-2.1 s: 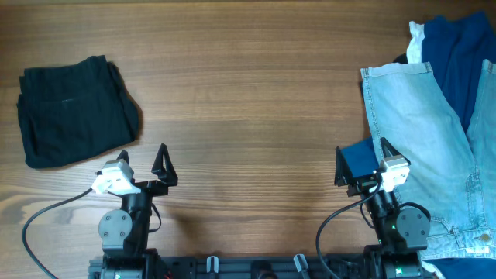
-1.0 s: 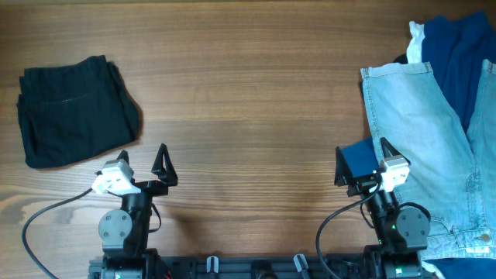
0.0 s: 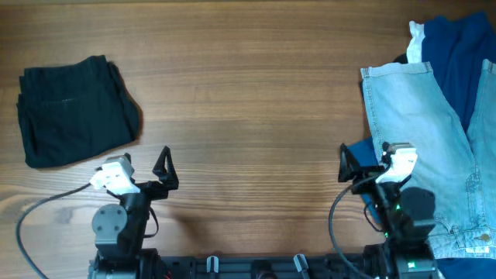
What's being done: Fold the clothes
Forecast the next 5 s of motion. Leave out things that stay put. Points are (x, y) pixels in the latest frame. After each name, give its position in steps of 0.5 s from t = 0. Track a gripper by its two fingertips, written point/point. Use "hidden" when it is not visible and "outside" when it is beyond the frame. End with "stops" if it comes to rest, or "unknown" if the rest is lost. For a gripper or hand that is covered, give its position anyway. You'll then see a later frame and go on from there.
light blue denim shorts: (440, 161) (440, 161) (440, 161) (440, 161) (440, 161) (425, 157) (382, 140) (341, 116) (341, 116) (333, 117) (287, 118)
robot's left gripper: (130, 154)/(166, 148) (128, 145)/(165, 133) (128, 146)/(166, 134) (128, 146)/(166, 134) (128, 146)/(166, 134) (128, 145)/(166, 133) (128, 144)/(165, 132) (140, 137)/(176, 129) (215, 140)/(244, 136) (250, 143)/(250, 143) (120, 118)/(139, 98)
robot's right gripper: (343, 145)/(382, 143) (354, 128)/(395, 134) (368, 131)/(394, 142) (380, 127)/(389, 131) (372, 131)/(388, 138) (382, 113)/(382, 113) (285, 66)/(286, 66) (308, 81)/(342, 88) (352, 116)/(387, 132) (351, 120)/(387, 136) (353, 120)/(389, 136)

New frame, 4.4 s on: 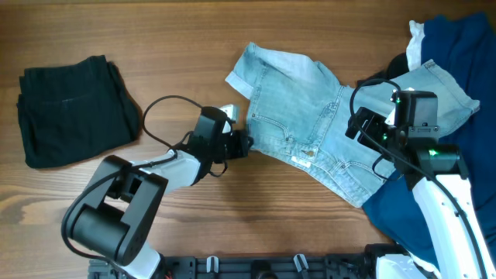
light blue denim shorts: (342, 117) (296, 118) (250, 119) (214, 121) (217, 124) (211, 147) (211, 148) (211, 148) (211, 148) (219, 154) (221, 154)
dark blue garment: (438, 151) (437, 151) (436, 151) (436, 151) (441, 152) (456, 150) (452, 151) stops
crumpled black garment: (389, 93) (388, 93) (387, 93) (387, 93) (387, 95) (401, 116) stops
white garment: (416, 78) (416, 78) (416, 78) (416, 78) (416, 78) (420, 87) stops
robot's left gripper: (249, 141)/(253, 141) (131, 102)/(139, 95) (149, 180)/(167, 151) (168, 187)/(188, 163) (175, 185)/(175, 185) (144, 204)/(144, 204) stops
robot's right gripper: (351, 120)/(387, 136) (353, 120)/(389, 136) (337, 133)/(371, 148) (330, 129)/(350, 141) (347, 153)/(372, 167) (424, 154)/(439, 183) (290, 89)/(316, 86) (228, 103)/(246, 102) (230, 107)/(230, 107) (222, 100)/(228, 95) (287, 101)/(310, 104)

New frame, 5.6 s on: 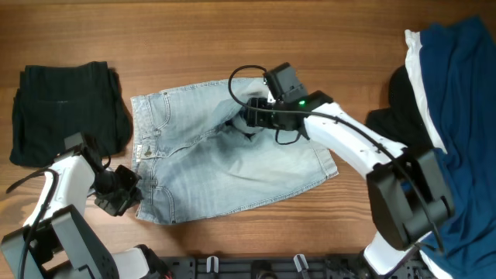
light blue denim shorts: (221, 153) (224, 150) (226, 147) (229, 146) (229, 146) (231, 147) (234, 149) (235, 150) (237, 145) (240, 142) (241, 139)
robot's left gripper: (142, 200)/(142, 200) (144, 198)/(144, 197) (142, 198)/(142, 198) (142, 197)/(142, 197) (142, 197)/(142, 197) (142, 197)/(142, 197) (143, 198)/(143, 198) (142, 200)/(144, 197) (140, 188)/(150, 173) (137, 125)/(151, 114) (163, 122)/(175, 116)
robot's right gripper: (246, 115)/(270, 118) (308, 59)/(331, 56) (298, 50)/(320, 50) (300, 106)/(301, 106) (302, 79)/(316, 86) (305, 91)/(305, 91) (341, 118)/(355, 123) (294, 112)/(297, 112) (282, 70)/(284, 70) (329, 62)/(346, 65) (321, 103)/(334, 105)

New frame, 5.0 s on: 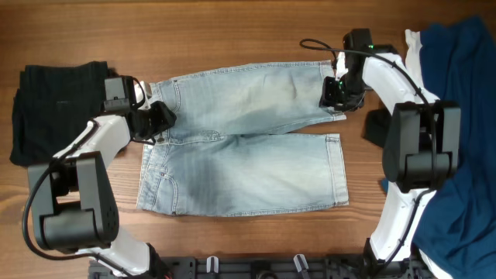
light blue denim shorts: (242, 140) (233, 124) (233, 123) (233, 123) (233, 123) (233, 123) (233, 123) (233, 121) (228, 108) (225, 96) (224, 95)
robot's left gripper: (163, 124)/(175, 117) (159, 95)/(173, 86) (133, 137)/(161, 116) (136, 190)/(155, 162) (146, 197)/(164, 169) (147, 201)/(165, 173) (145, 197)/(162, 169) (150, 181)/(151, 181) (139, 185)/(140, 185) (121, 111)/(121, 111) (132, 84)/(139, 75)
robot's right gripper: (321, 105)/(334, 107) (316, 67)/(330, 70) (332, 77)/(369, 88) (307, 158)/(329, 188) (309, 189)/(324, 224) (319, 205)/(321, 211) (321, 204)/(322, 205) (323, 202)/(323, 203) (337, 164)/(338, 164) (319, 64)/(320, 64) (300, 49)/(313, 53)

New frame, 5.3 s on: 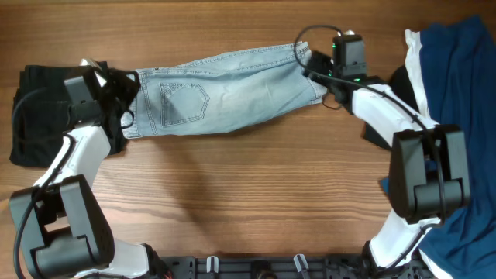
light blue denim shorts: (223, 95) (223, 95) (222, 109) (221, 124) (221, 130) (219, 126) (243, 133) (250, 135) stops
robot's left gripper: (130, 85)/(137, 74) (154, 115)/(166, 104) (161, 150)/(173, 139) (148, 138)/(169, 122) (151, 147)/(172, 131) (151, 143)/(171, 127) (150, 137)/(171, 119) (150, 142)/(171, 123) (150, 146)/(172, 127) (146, 148)/(175, 128) (170, 153)/(171, 152)
robot's right gripper: (310, 63)/(337, 75) (299, 103)/(310, 108) (323, 131)/(323, 131) (308, 81)/(316, 83) (276, 90)/(278, 91) (282, 81)/(292, 85) (332, 123)/(332, 123) (276, 110)/(279, 110) (255, 90)/(261, 88) (275, 81)/(287, 80) (285, 113)/(297, 112)

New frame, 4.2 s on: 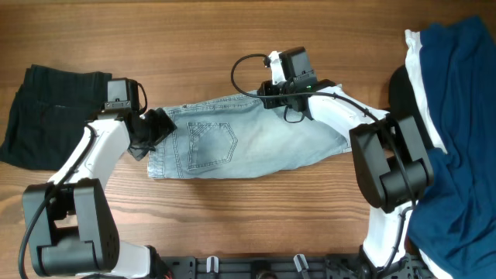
light blue denim shorts: (250, 135) (251, 135) (246, 133) (232, 127) (230, 132) (232, 129) (243, 128) (261, 137) (265, 139) (270, 141) (272, 145)
robot's left gripper: (150, 146)/(172, 128) (149, 158)/(175, 139) (164, 150)/(165, 149) (148, 125)/(149, 125) (171, 100)/(171, 99) (165, 92)/(166, 91) (221, 100)/(222, 100) (253, 117)/(254, 116) (258, 116)/(277, 111) (226, 95)/(246, 89) (231, 110)/(251, 107)
robot's right gripper: (259, 93)/(265, 92) (281, 97)/(294, 96) (282, 119)/(292, 118) (242, 147)/(248, 146) (202, 160)/(207, 159) (295, 145)/(302, 145) (298, 150)/(305, 150) (300, 150)/(305, 150) (329, 125)/(334, 126) (311, 137)/(317, 137) (303, 165)/(307, 165)

